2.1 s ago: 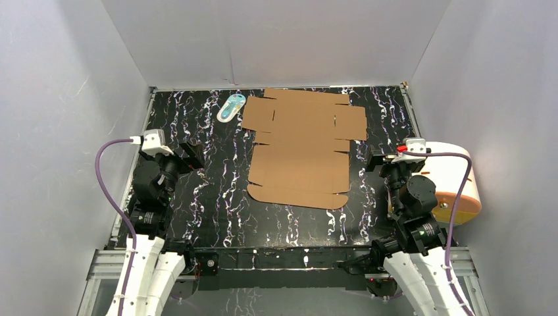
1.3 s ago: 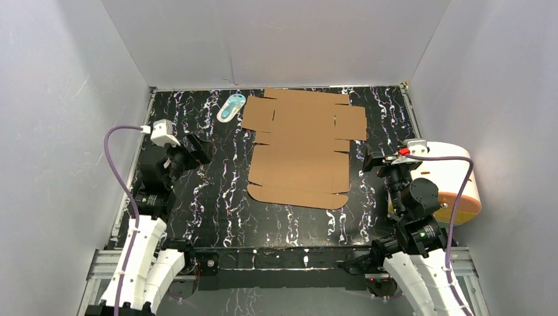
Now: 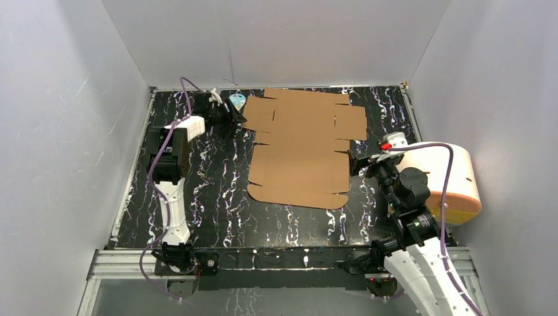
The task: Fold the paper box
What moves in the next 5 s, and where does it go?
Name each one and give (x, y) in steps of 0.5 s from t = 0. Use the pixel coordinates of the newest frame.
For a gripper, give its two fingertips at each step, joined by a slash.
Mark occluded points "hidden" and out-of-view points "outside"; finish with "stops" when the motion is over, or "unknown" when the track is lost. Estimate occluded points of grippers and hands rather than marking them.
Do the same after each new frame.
flat brown cardboard box blank: (302, 147) (303, 147) (298, 162) (286, 186) (281, 195) stops
robot's left gripper: (238, 126)/(246, 121) (246, 125)/(247, 124) (241, 136)/(242, 135) (226, 157)/(227, 156) (215, 174)/(217, 173) (201, 162)/(215, 155) (212, 143)/(224, 134) (217, 140)/(229, 131) (225, 139)/(235, 132) (230, 137)/(233, 135) (233, 135)/(237, 133)
robot's right gripper: (348, 149)/(376, 141) (347, 150)/(373, 141) (343, 151)/(369, 142) (332, 153)/(355, 142) (314, 160)/(333, 151) (306, 161)/(325, 155) (303, 160)/(322, 155) (302, 164)/(320, 159) stops

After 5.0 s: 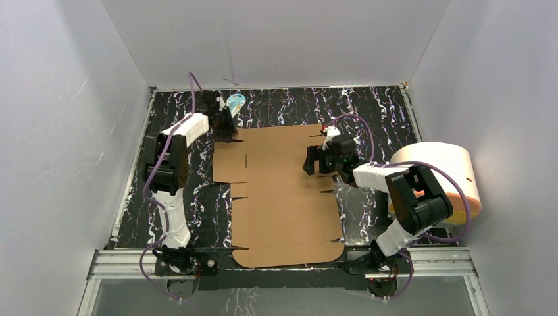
robot's left gripper: (233, 135)/(238, 133) (249, 131)/(255, 129) (251, 133)/(257, 132) (236, 129)/(246, 126) (207, 154)/(219, 148) (208, 169)/(218, 162) (216, 168)/(217, 167) (221, 164)/(222, 164) (230, 159)/(231, 159) (239, 159)/(241, 160) (251, 158)/(253, 159)

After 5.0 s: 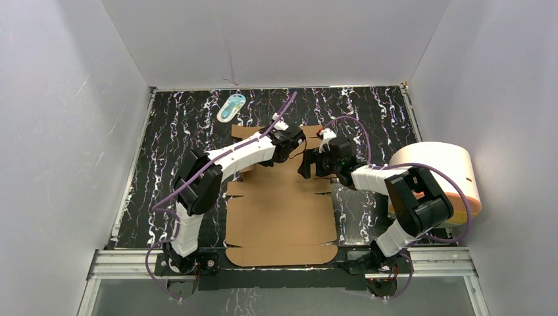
robot's left gripper: (251, 159)/(253, 159) (254, 161)/(257, 162) (253, 159)/(261, 162) (230, 162)/(246, 163) (219, 184)/(235, 178) (224, 190)/(236, 181) (226, 191)/(237, 183) (225, 192)/(235, 185) (230, 187)/(235, 184) (244, 184)/(250, 182) (244, 187)/(251, 184)

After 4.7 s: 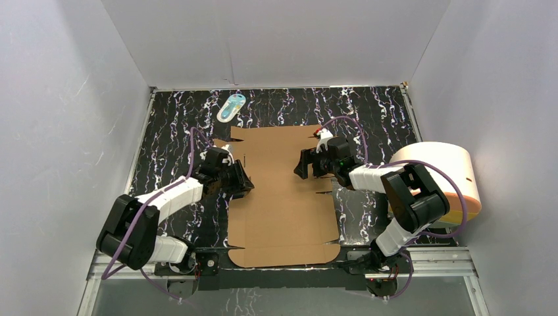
robot's left gripper: (247, 189)/(253, 186) (237, 178)/(247, 174) (240, 153)/(257, 147) (250, 149)/(266, 144) (251, 150)/(267, 146) (251, 151)/(267, 146) (250, 152)/(266, 147) (250, 152)/(266, 148) (249, 153)/(266, 148) (247, 152)/(264, 147) (254, 158)/(271, 153)
robot's right gripper: (294, 170)/(312, 165) (294, 170)/(311, 166) (298, 144)/(316, 141) (316, 127)/(332, 130) (316, 128)/(327, 132) (318, 130)/(321, 131) (314, 126)/(315, 126) (293, 131)/(298, 129) (294, 130)/(302, 127) (321, 136)/(335, 134) (330, 153)/(350, 154)

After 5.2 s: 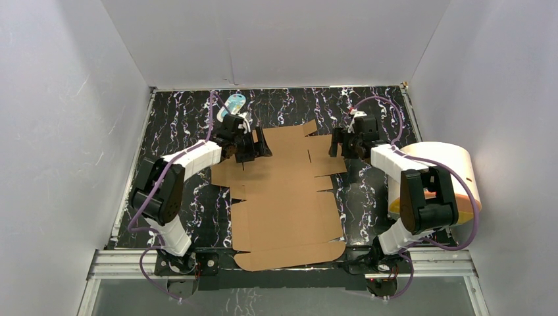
robot's right gripper: (330, 152)/(351, 153) (328, 157)/(348, 159) (327, 160)/(345, 162) (329, 156)/(340, 157) (319, 157)/(328, 157) (305, 154)/(317, 153) (292, 157)/(304, 155) (292, 161)/(303, 159) (295, 153)/(308, 150) (323, 144)/(338, 144) (330, 154)/(337, 153)

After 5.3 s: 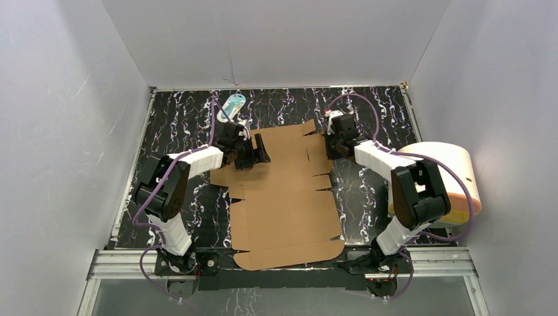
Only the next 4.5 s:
flat brown cardboard box blank: (280, 195) (277, 196) (274, 198) (273, 199) (271, 199) (270, 199) stops
robot's left gripper: (253, 165)/(269, 160) (252, 166)/(269, 161) (252, 166)/(269, 161) (253, 165)/(269, 160) (250, 164)/(267, 159) (249, 176)/(266, 172) (249, 183)/(267, 180) stops
robot's right gripper: (328, 154)/(328, 154) (319, 151)/(319, 151) (315, 155)/(315, 155) (315, 159)/(315, 159) (306, 157)/(316, 152) (312, 167)/(330, 162) (310, 179)/(326, 178) (306, 183)/(321, 183) (306, 181)/(313, 180) (293, 183)/(299, 181)

